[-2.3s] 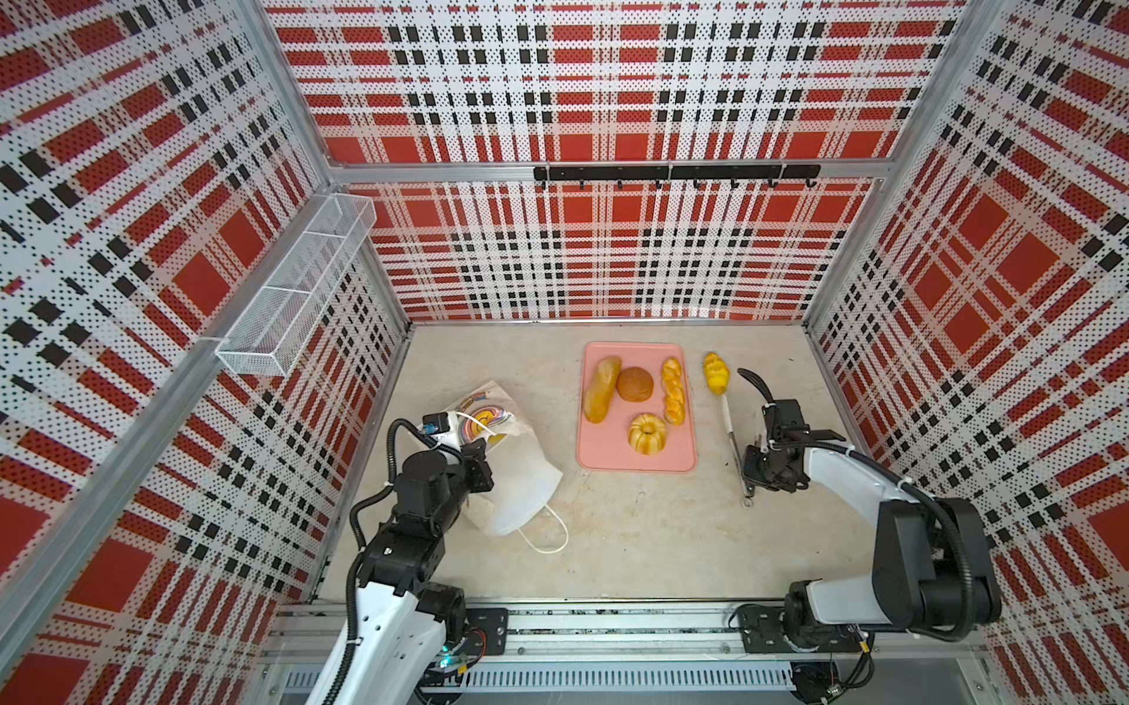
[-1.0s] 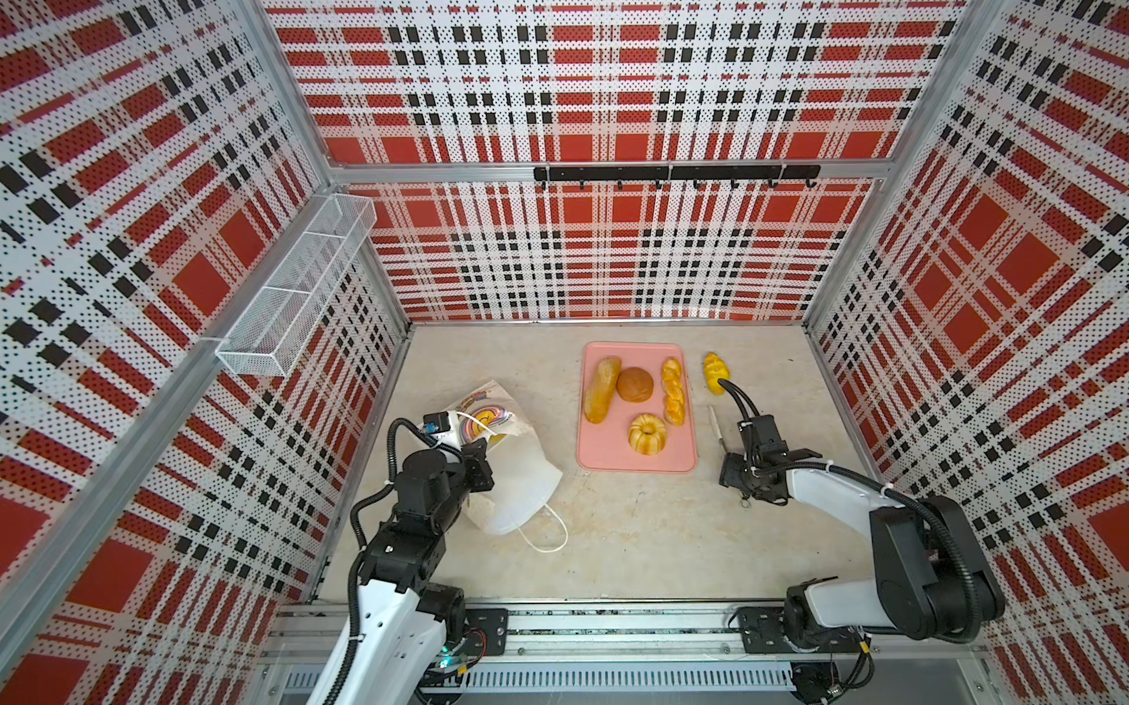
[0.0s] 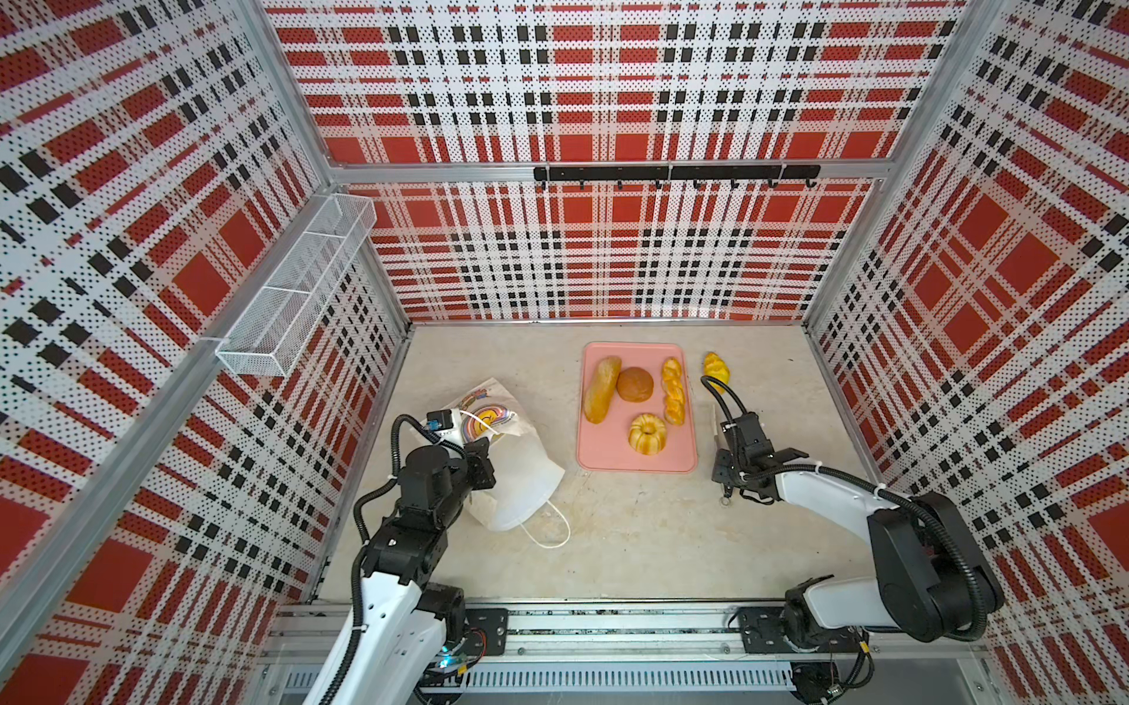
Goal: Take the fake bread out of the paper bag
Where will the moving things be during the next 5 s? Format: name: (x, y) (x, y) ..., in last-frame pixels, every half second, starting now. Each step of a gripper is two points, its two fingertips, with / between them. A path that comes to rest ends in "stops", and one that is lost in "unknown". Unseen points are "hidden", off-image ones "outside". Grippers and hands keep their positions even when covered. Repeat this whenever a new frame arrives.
white-tipped tongs: (727, 449) (726, 448) (731, 442) (748, 428) (751, 434) (744, 437) (737, 441) (731, 437) (686, 396) (652, 384) (650, 385)
robot's right gripper: (719, 467)/(740, 472) (719, 468)/(740, 472) (721, 462)/(730, 463) (741, 437)/(750, 439) (746, 445)/(754, 449) (737, 446)/(747, 450) (736, 446)/(748, 451) (735, 441)/(744, 445) (684, 402)/(692, 405) (647, 383)/(654, 386) (644, 391)/(651, 393)

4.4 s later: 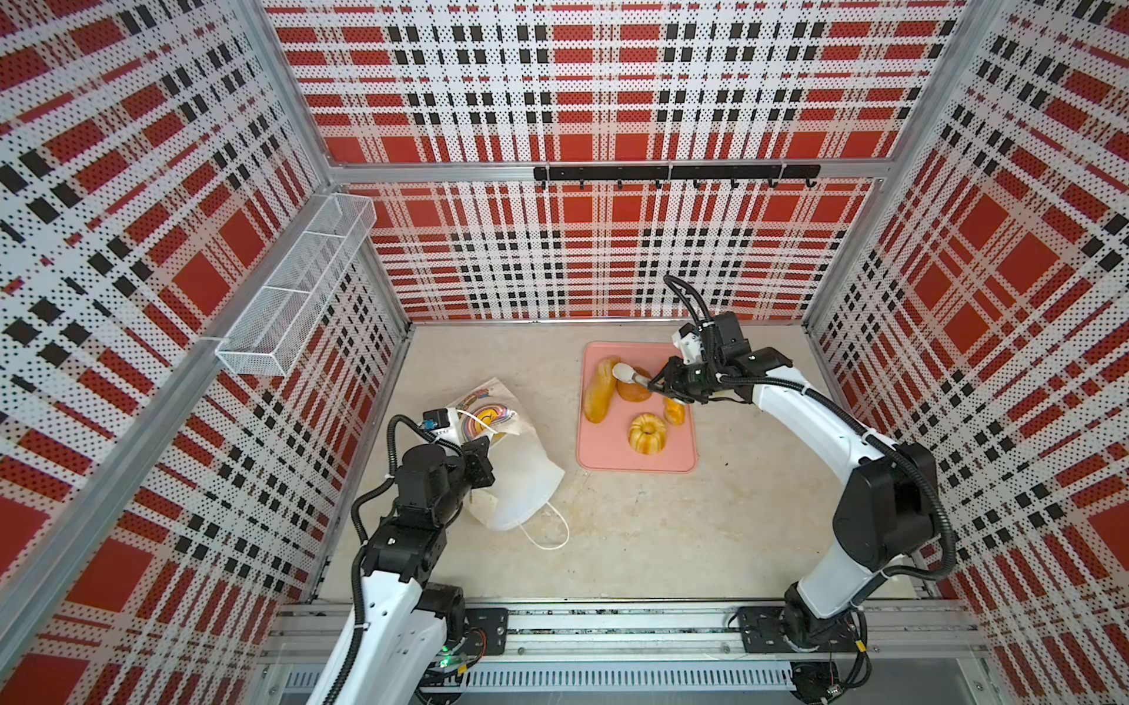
white-tipped tongs: (653, 384) (651, 385) (650, 385) (648, 393) (635, 426) (604, 501) (569, 490) (547, 470) (531, 456) (524, 449) (524, 449)
robot's left gripper: (485, 440)/(485, 440) (485, 440)/(485, 440) (485, 440)/(485, 440) (485, 440)/(485, 440) (486, 440)/(486, 440) (501, 444)/(501, 444) (501, 448)/(502, 448) (502, 444)/(502, 444) (506, 444)/(506, 444) stops
robot's right gripper: (650, 386)/(657, 389) (644, 389)/(651, 392) (638, 385)/(645, 387) (650, 389)/(657, 391) (635, 413)/(642, 413) (618, 515)/(624, 512) (574, 498)/(582, 498) (546, 479)/(558, 480) (529, 453)/(541, 455) (527, 447)/(540, 450) (521, 447)/(529, 448)

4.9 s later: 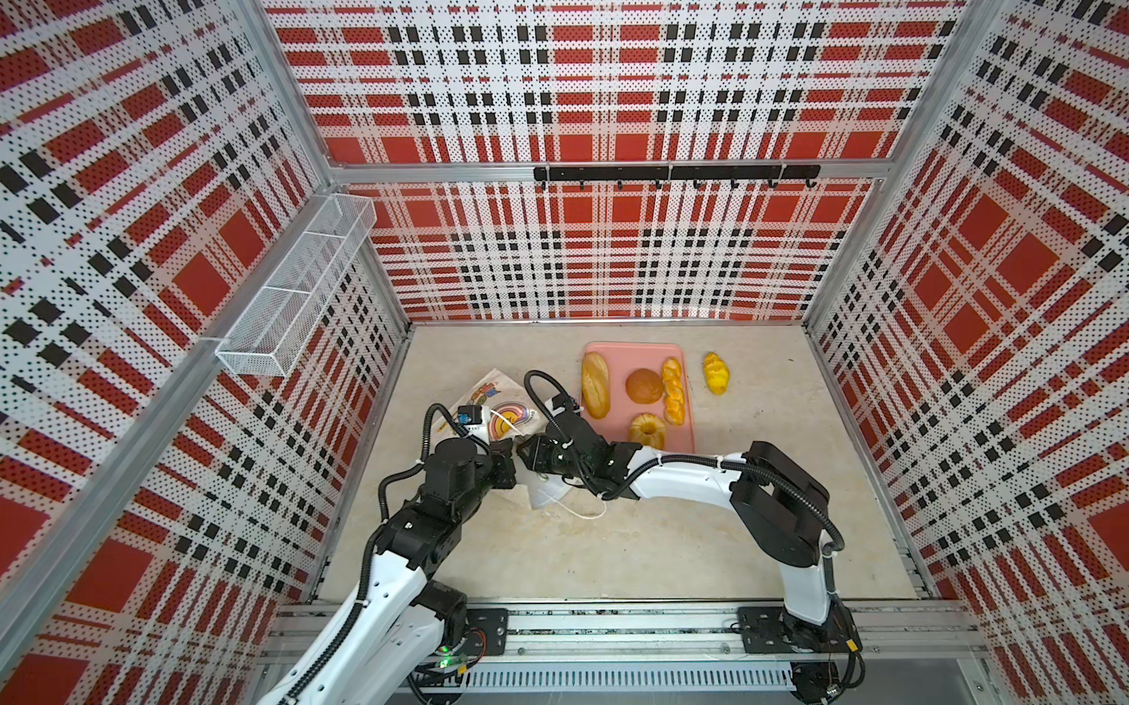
white paper bag: (522, 439) (520, 447) (520, 447) (519, 443) (511, 436) (499, 434) (491, 434) (489, 438) (490, 444) stops
white-tipped tongs: (522, 448) (537, 456) (548, 464) (556, 468) (574, 476) (592, 481) (615, 476) (635, 470) (642, 480) (649, 487) (658, 494)
fluted ring bread: hidden hidden hidden (510, 434) (519, 435) (533, 436) (558, 431) (587, 427) (596, 439) (602, 443) (608, 445)
robot's left gripper: (511, 442)/(512, 442) (506, 442)/(506, 442) (502, 437)/(502, 437) (498, 434)/(498, 434) (498, 426)/(499, 426) (498, 426)/(498, 426) (486, 426)/(487, 425) (476, 433)/(477, 433) stops
robot's right gripper: (521, 447)/(531, 448) (533, 460)/(540, 460) (544, 473)/(551, 473) (560, 480)/(567, 479) (579, 489)/(585, 488) (604, 495)/(609, 492) (630, 504)/(634, 501) (656, 473)/(661, 473) (650, 496)/(655, 497) (667, 506)/(673, 508) (669, 500)/(678, 502)

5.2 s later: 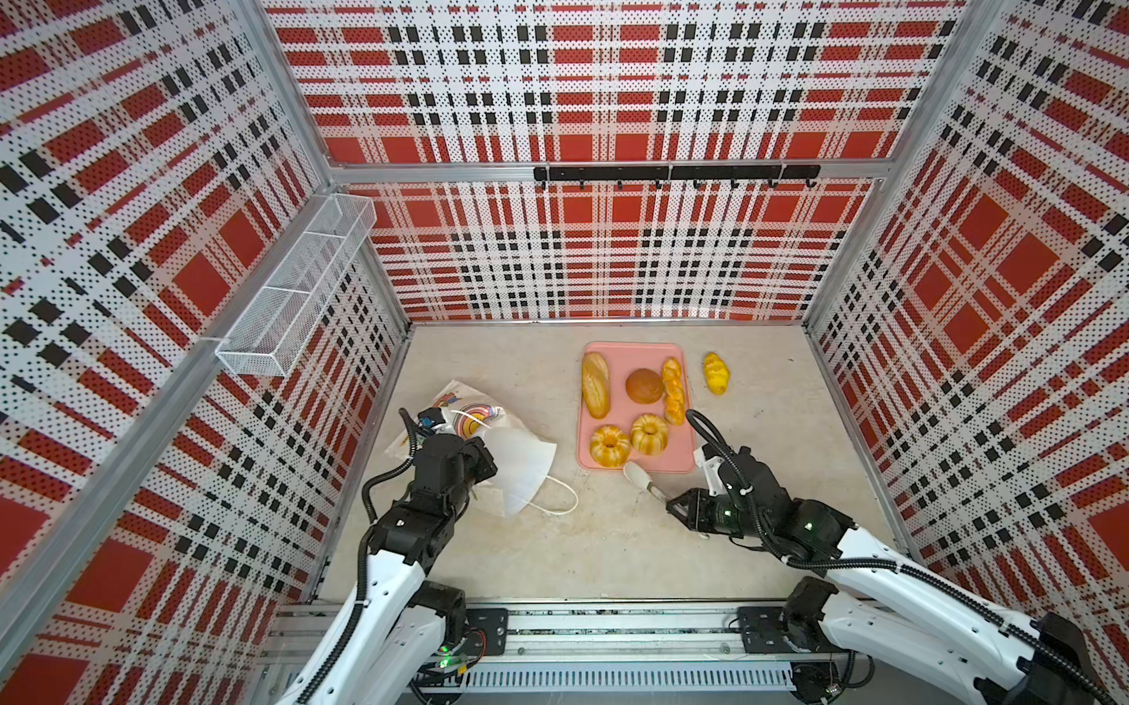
white-tipped tongs: (661, 497) (615, 500) (574, 500) (549, 490) (524, 480) (528, 466) (530, 473) (534, 476) (545, 476) (593, 460) (665, 382)
small pale bread roll: hidden hidden hidden hidden hidden hidden hidden hidden (506, 451) (550, 437) (635, 360)
robot's left gripper: (478, 441)/(478, 441) (479, 443)/(479, 443) (498, 444)/(499, 444) (502, 442)/(502, 442) (506, 449)/(507, 449) (508, 449)/(508, 450) (506, 447)/(506, 447) (507, 446)/(507, 447) (490, 436)/(490, 436) (477, 432)/(478, 432) (479, 450)/(479, 449)
robot's right gripper: (668, 506)/(674, 507) (630, 507)/(636, 506) (584, 514)/(589, 513) (528, 501)/(535, 500) (516, 484)/(526, 485) (529, 468)/(537, 472) (531, 480)/(540, 483) (533, 483)/(538, 485) (556, 487)/(563, 485) (608, 475)/(616, 471) (668, 396)/(677, 392)

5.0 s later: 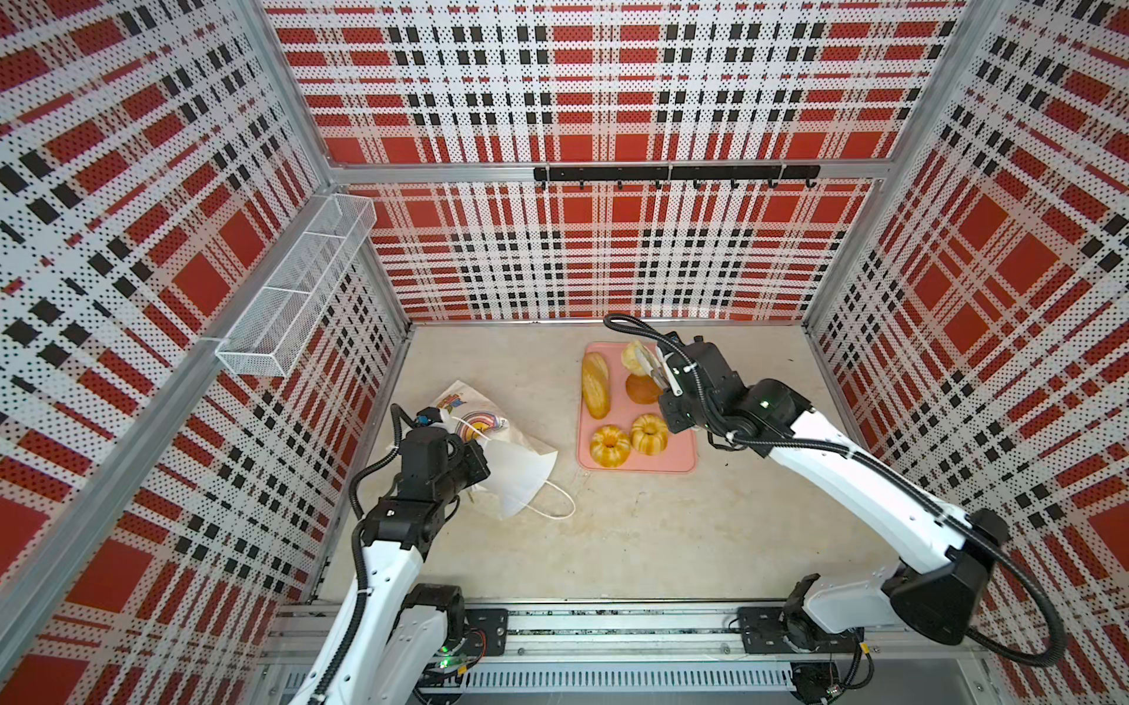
white-tipped tongs: (665, 382) (644, 392) (639, 402) (649, 404) (663, 403) (662, 402) (665, 371) (641, 365) stops
small pale bread roll: (635, 360) hidden hidden hidden (633, 403) (631, 402) (633, 361) hidden hidden hidden hidden
robot's right gripper: (668, 396)/(677, 392) (652, 393)/(659, 387) (643, 408)/(652, 401) (646, 415)/(661, 408) (662, 414)/(676, 413) (663, 413)/(672, 413) (666, 374)/(676, 371) (658, 363)/(665, 357) (646, 368)/(652, 361) (627, 376)/(638, 369) (631, 375)/(642, 371)

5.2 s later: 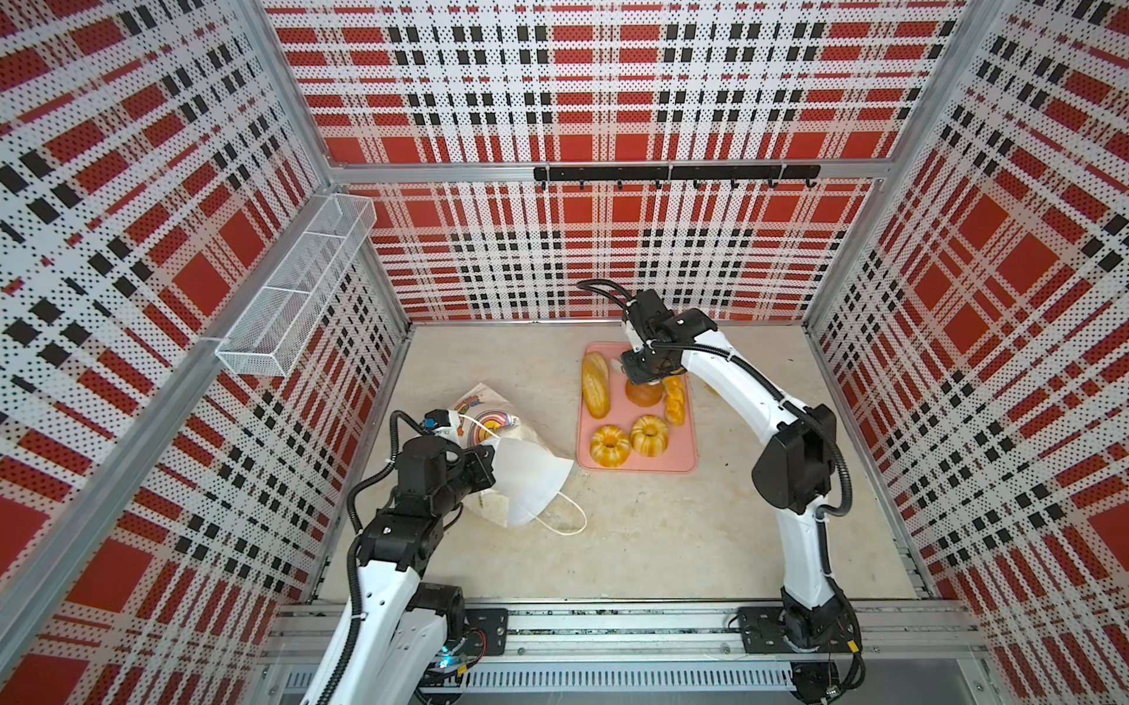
white paper bag: (510, 456) (513, 458) (540, 449) (534, 451) (530, 395) (531, 376) (531, 371) stops
white-tipped tongs: (640, 365) (663, 386) (676, 435) (683, 442) (694, 448) (705, 452) (709, 455) (710, 459) (718, 441) (737, 412) (771, 397)
robot's left gripper: (492, 450)/(493, 450) (495, 453)/(496, 453) (496, 439)/(496, 439) (492, 439)/(492, 439) (489, 374)/(489, 374) (496, 356)/(496, 356) (496, 346)/(496, 345) (484, 351)/(501, 338) (469, 332)/(501, 311) (389, 355)/(426, 329) (399, 423)/(439, 401)
robot's right gripper: (635, 374)/(645, 370) (660, 397)/(672, 394) (685, 449)/(696, 446) (690, 457)/(699, 454) (701, 460)/(710, 458) (716, 466)/(725, 465) (715, 466)/(724, 466) (715, 470)/(724, 469) (716, 470)/(725, 470) (749, 408)/(762, 409) (768, 409)/(784, 412)

